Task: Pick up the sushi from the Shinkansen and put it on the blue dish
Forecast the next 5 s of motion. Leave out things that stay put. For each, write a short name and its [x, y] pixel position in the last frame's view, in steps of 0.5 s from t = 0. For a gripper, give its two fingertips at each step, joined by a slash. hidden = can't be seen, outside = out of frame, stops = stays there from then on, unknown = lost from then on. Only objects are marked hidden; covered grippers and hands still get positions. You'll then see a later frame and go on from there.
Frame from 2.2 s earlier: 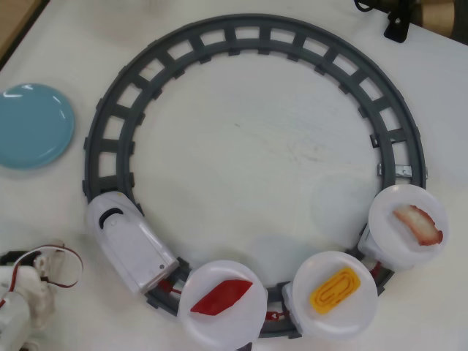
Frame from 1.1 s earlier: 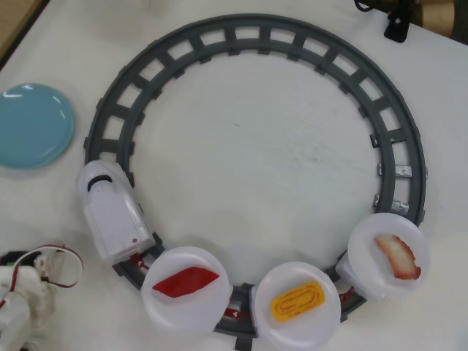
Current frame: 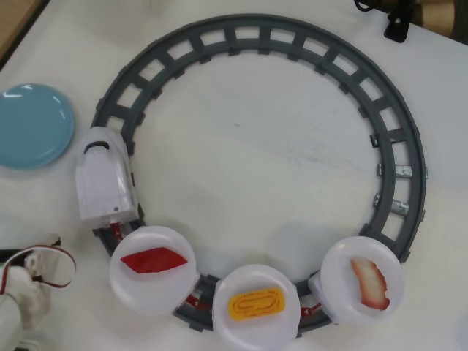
yellow egg sushi: [256, 303] [238, 300] [220, 297] [202, 292] [186, 284] [171, 275] [157, 265] [157, 247] [117, 210] [66, 169] [26, 134]
red tuna sushi: [154, 260] [142, 247] [131, 234] [121, 220] [115, 205] [109, 191] [105, 176] [103, 162] [103, 146] [104, 130] [106, 115]
white and orange octopus sushi: [371, 284] [354, 293] [338, 302] [320, 309] [300, 313] [281, 315] [261, 316] [243, 314] [223, 309] [204, 304] [185, 297]
white toy Shinkansen locomotive: [106, 178] [104, 162] [103, 146] [104, 132] [108, 119] [113, 106] [119, 94] [126, 84] [136, 74] [147, 64] [157, 55]
white robot gripper: [55, 237]/[60, 242] [67, 227]/[70, 237] [80, 217]/[81, 232] [100, 217]/[101, 248] [136, 235]/[129, 278] [160, 250]/[146, 289] [157, 250]/[145, 276] [158, 235]/[147, 256] [117, 199]/[110, 220] [65, 157]/[62, 179] [23, 122]/[25, 145]

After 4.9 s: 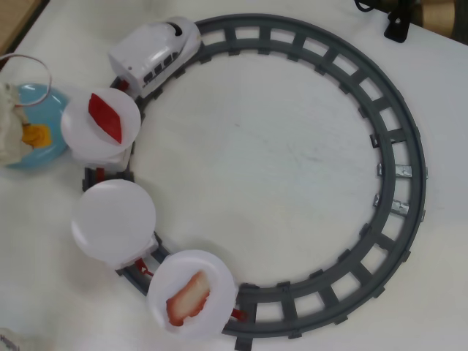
yellow egg sushi: [26, 135] [25, 128] [25, 123] stops
red tuna sushi: [105, 118] [109, 104] [115, 90] [122, 77] [130, 66] [139, 55] [150, 45] [161, 36] [174, 29] [187, 21] [200, 16]
white and orange octopus sushi: [188, 299] [171, 289] [155, 279] [141, 267] [128, 253] [117, 239] [107, 223] [100, 207] [95, 190] [91, 172] [90, 155]
white toy Shinkansen locomotive: [155, 56] [167, 49] [180, 41] [194, 34] [207, 29] [222, 25] [236, 23] [251, 21] [265, 21] [279, 22] [292, 26]
white robot gripper: [23, 124]/[24, 146] [23, 117]/[26, 139] [23, 111]/[28, 138] [13, 101]/[22, 136] [0, 91]/[10, 126] outside [20, 234]/[23, 241] [35, 251]/[38, 257] [38, 256]/[40, 262] [32, 252]/[36, 257] [30, 249]/[34, 254]

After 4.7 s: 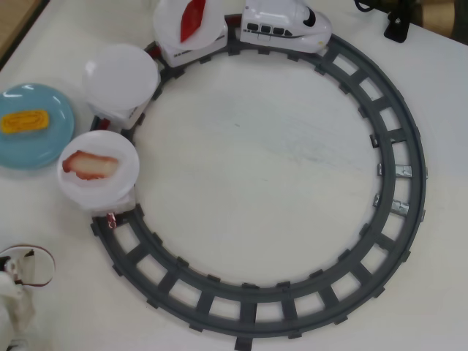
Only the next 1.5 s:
red tuna sushi: [192, 19] [205, 14] [219, 11] [233, 8]
white and orange octopus sushi: [90, 165] [90, 148] [92, 131] [94, 115]
white toy Shinkansen locomotive: [284, 23] [298, 27] [311, 32] [324, 36]

